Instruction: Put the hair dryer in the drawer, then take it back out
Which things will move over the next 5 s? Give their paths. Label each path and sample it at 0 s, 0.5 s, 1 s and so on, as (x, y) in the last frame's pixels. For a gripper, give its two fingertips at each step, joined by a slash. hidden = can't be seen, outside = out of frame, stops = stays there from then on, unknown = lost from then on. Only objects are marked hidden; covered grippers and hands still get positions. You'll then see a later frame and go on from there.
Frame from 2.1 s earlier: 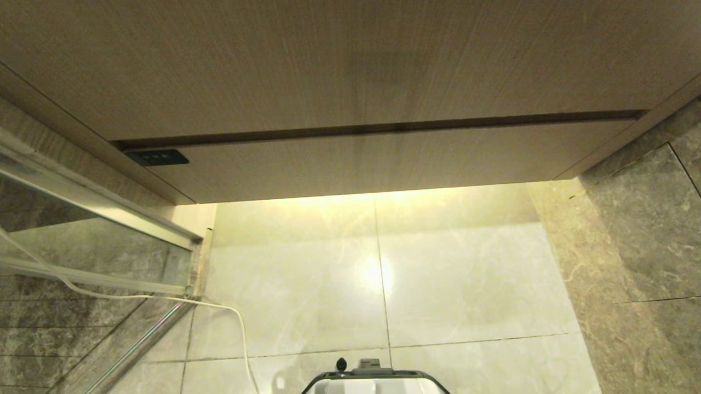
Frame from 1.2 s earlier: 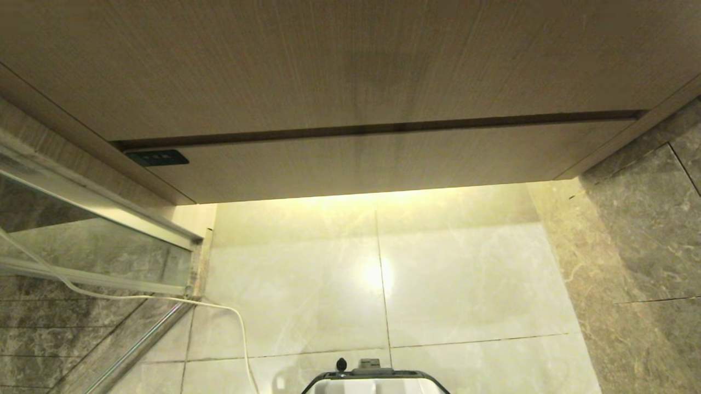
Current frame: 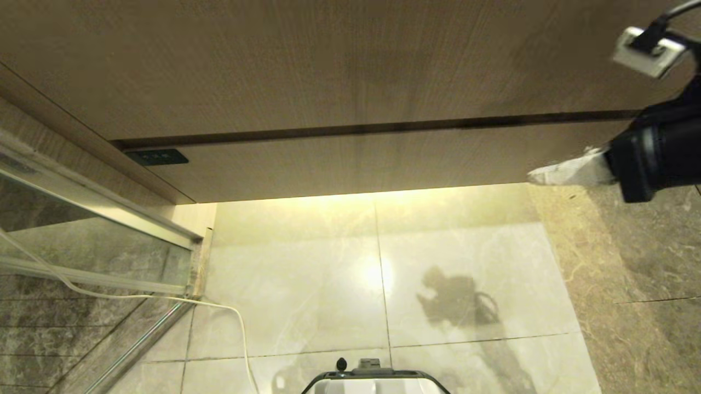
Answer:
robot's right gripper: (530, 175)/(545, 165) (474, 208)/(507, 175) (446, 215)/(475, 165) (440, 190)/(472, 135) (447, 190)/(473, 134) (438, 193)/(460, 138) (427, 182)/(449, 131) (425, 182)/(446, 133) (427, 175)/(450, 124) (427, 165)/(452, 114) (428, 164)/(452, 116)

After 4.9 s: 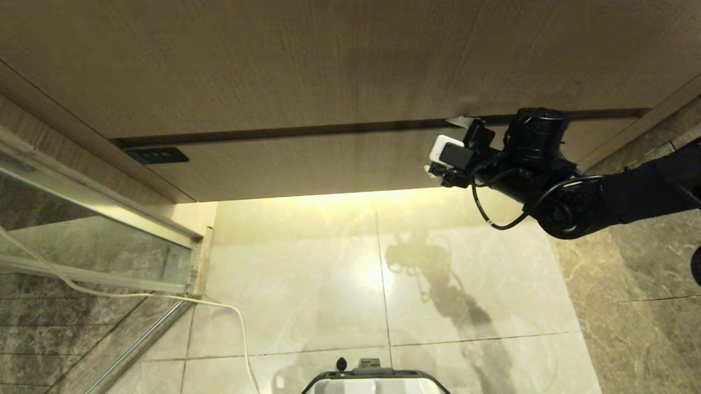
light wooden drawer: (378, 161) (378, 161) (378, 165) (379, 171) (381, 186) (382, 201) (384, 216) (386, 242) (387, 252) stops
robot's right gripper: (427, 163)/(451, 115) (431, 173)/(453, 128) (431, 193)/(451, 149) (437, 200)/(458, 157) (448, 215)/(469, 171) (474, 245)/(495, 195) (536, 286)/(572, 228) (673, 341)/outside outside outside outside

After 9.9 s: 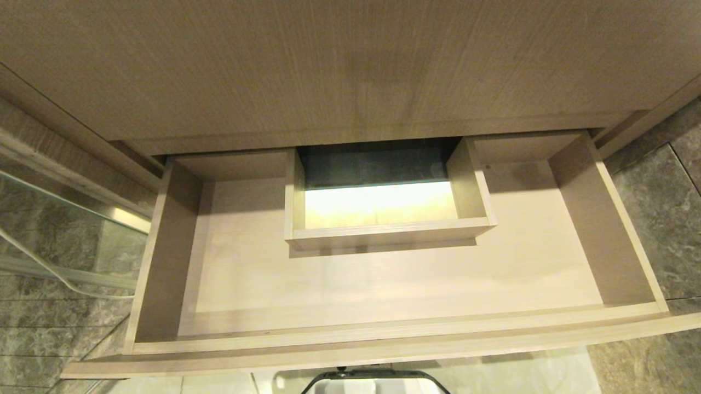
light wooden drawer: (388, 254) (338, 264) (328, 266) (321, 268) (395, 260) (465, 270) (483, 274) (490, 280) (513, 294) (522, 298) (526, 302)

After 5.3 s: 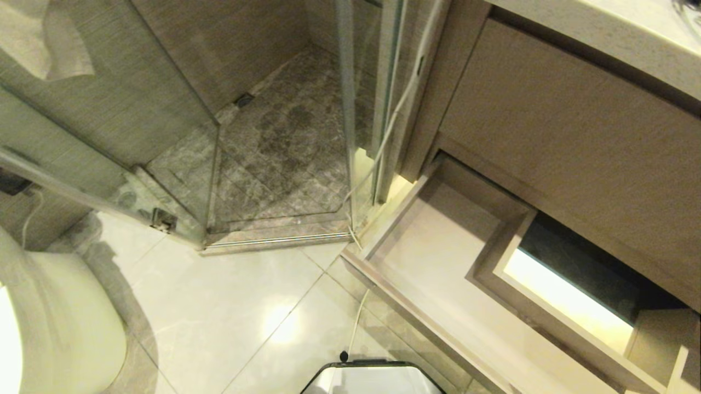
light wooden drawer: (529, 305) (533, 310) (536, 313) (526, 307) (514, 302) (514, 302) (510, 304) (505, 307) (501, 308) stops

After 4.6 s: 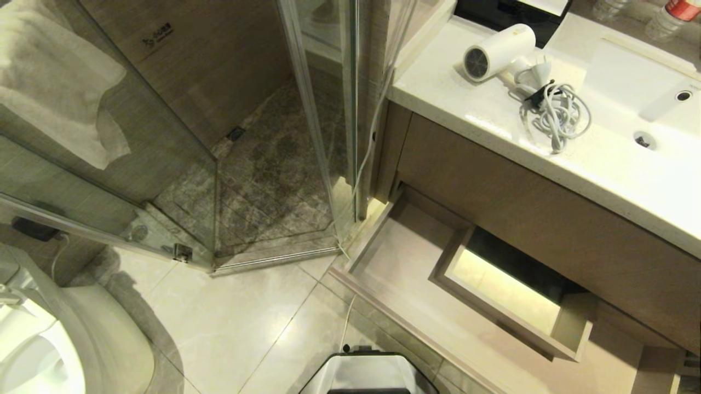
light wooden drawer: (498, 309) (498, 310) (502, 329) (504, 351) (503, 368) (503, 375) stops
robot's right gripper: outside outside outside outside outside outside outside outside outside (690, 283)/outside (582, 231)/(615, 189)

